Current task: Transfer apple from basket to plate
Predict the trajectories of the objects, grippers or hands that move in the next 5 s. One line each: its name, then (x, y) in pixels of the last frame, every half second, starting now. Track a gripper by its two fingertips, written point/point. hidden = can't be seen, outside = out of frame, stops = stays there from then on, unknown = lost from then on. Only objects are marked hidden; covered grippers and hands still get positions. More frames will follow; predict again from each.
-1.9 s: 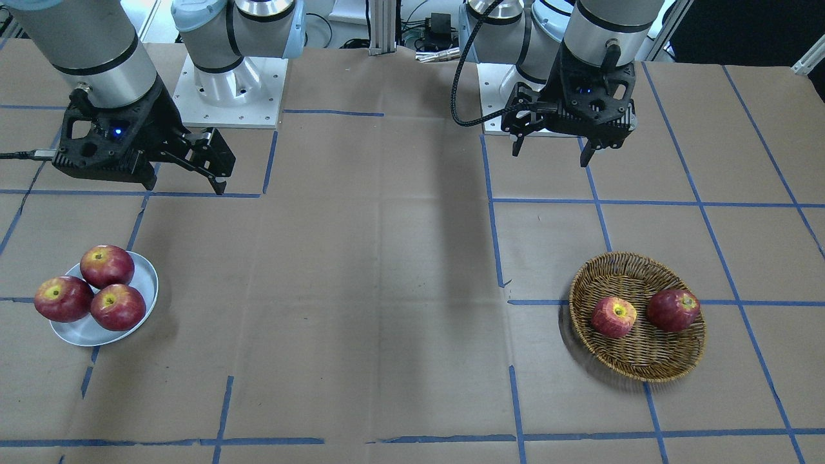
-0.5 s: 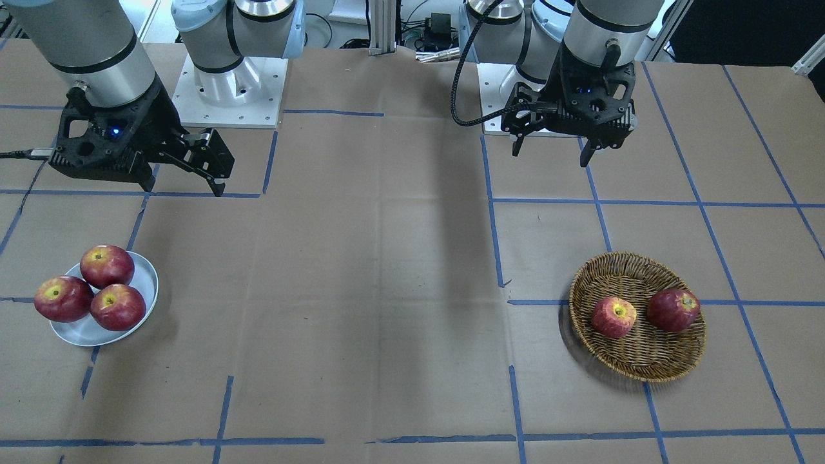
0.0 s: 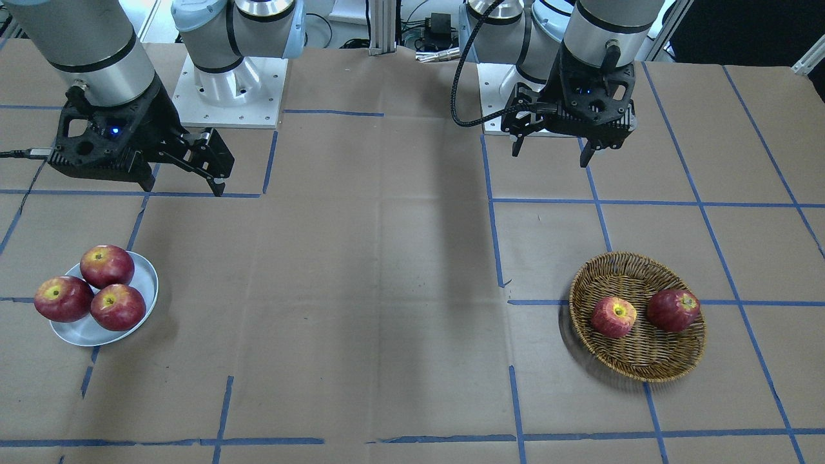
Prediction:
robot's left gripper: (580, 160)/(518, 150) (580, 160)/(517, 150) (580, 160)/(518, 150) (581, 160)/(519, 150) (588, 159)/(526, 150) (621, 172)/(559, 160) (669, 251)/(611, 237) (669, 316)/(616, 295) (651, 328)/(603, 308) (635, 326)/(590, 306) (632, 332)/(589, 313)

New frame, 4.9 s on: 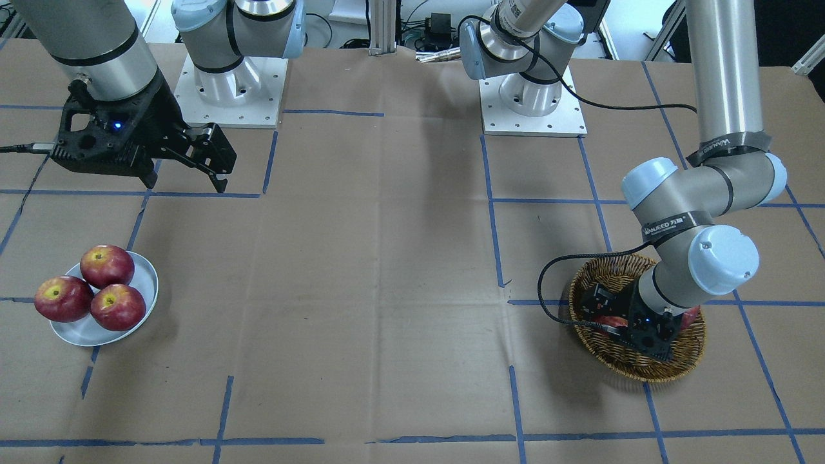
red-yellow apple: (615, 317) (608, 316) (601, 314) (596, 313) hidden hidden (373, 300) stops
robot's left gripper: (633, 331)/(590, 313) (625, 330)/(593, 316) (623, 326)/(594, 317) (537, 315)/(507, 310) (430, 308)/(401, 306) (393, 309)/(364, 306) (391, 308)/(364, 306) (390, 308)/(362, 305) (389, 306)/(361, 304) (395, 308)/(353, 304) (417, 299)/(364, 294)

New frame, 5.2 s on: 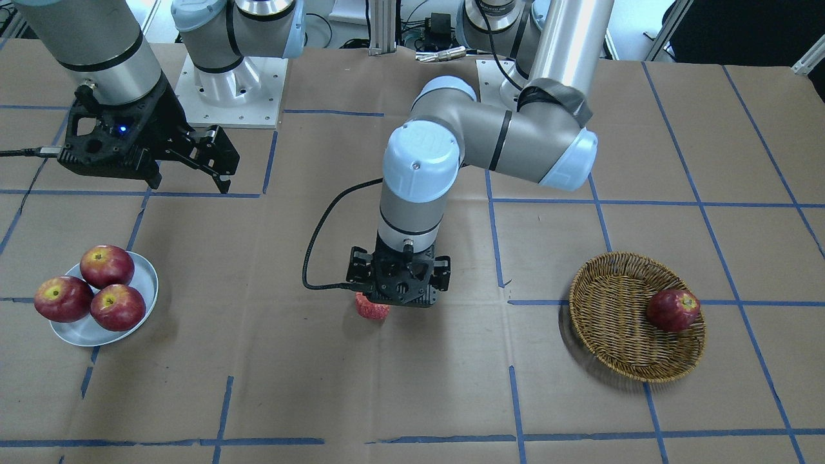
red-yellow apple: (373, 300) (373, 300) (373, 300) (373, 300) hidden hidden hidden hidden (238, 286) (162, 280) (86, 273)
robot's left gripper: (440, 280)/(385, 274) (529, 198)/(468, 189) (577, 149)/(513, 143) (582, 146)/(517, 141) (582, 148)/(517, 142) (580, 150)/(516, 145) (579, 149)/(516, 144) (578, 147)/(515, 142) (577, 150)/(514, 145) stops
robot's right gripper: (226, 187)/(163, 183) (247, 197)/(186, 192) (361, 241)/(305, 237) (394, 279)/(344, 275) (398, 299)/(351, 296) (396, 308)/(352, 305) (387, 310)/(358, 308) (361, 305)/(330, 303) (233, 290)/(197, 290) (112, 277)/(75, 282) (102, 277)/(69, 283)

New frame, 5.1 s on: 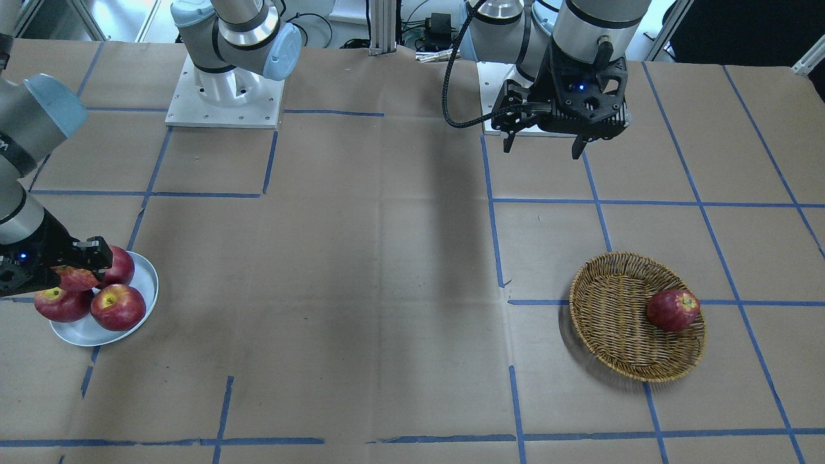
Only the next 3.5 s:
robot's right gripper: (103, 279)/(69, 285) (98, 286)/(64, 292) (106, 283)/(52, 292) (89, 282)/(27, 292) (106, 243)/(39, 252) (187, 193)/(123, 194) (207, 168)/(142, 166) (214, 163)/(151, 159)

